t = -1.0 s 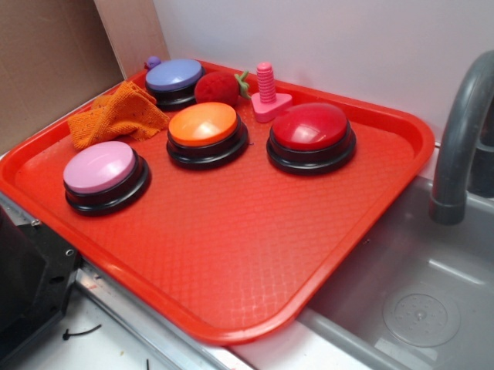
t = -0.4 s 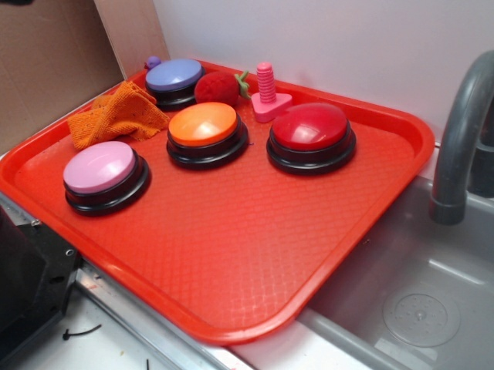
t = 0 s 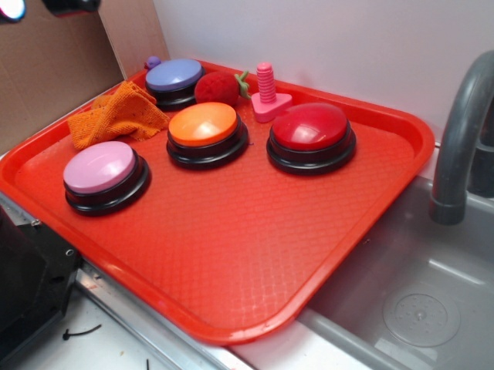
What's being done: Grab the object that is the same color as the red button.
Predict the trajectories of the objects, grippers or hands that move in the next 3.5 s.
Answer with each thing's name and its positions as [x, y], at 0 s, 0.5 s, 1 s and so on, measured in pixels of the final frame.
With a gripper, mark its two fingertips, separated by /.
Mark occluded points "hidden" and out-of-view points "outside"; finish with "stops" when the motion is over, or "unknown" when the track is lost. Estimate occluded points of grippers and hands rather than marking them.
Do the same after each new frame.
red plush strawberry: [221, 89] [221, 89] [221, 89] [222, 89] [222, 89] [227, 74] [231, 60] [235, 45]
pink toy bolt: [269, 98] [269, 98] [269, 98] [270, 98] [271, 98] [274, 99] [276, 101] [279, 102]
robot's right gripper: [19, 14]/[79, 5] [90, 49]/[153, 29] [151, 82]/[204, 55] [187, 94]/[234, 67] [204, 104]/[249, 78] [209, 101]/[245, 82] [218, 100]/[247, 88] [221, 63]/[253, 58]

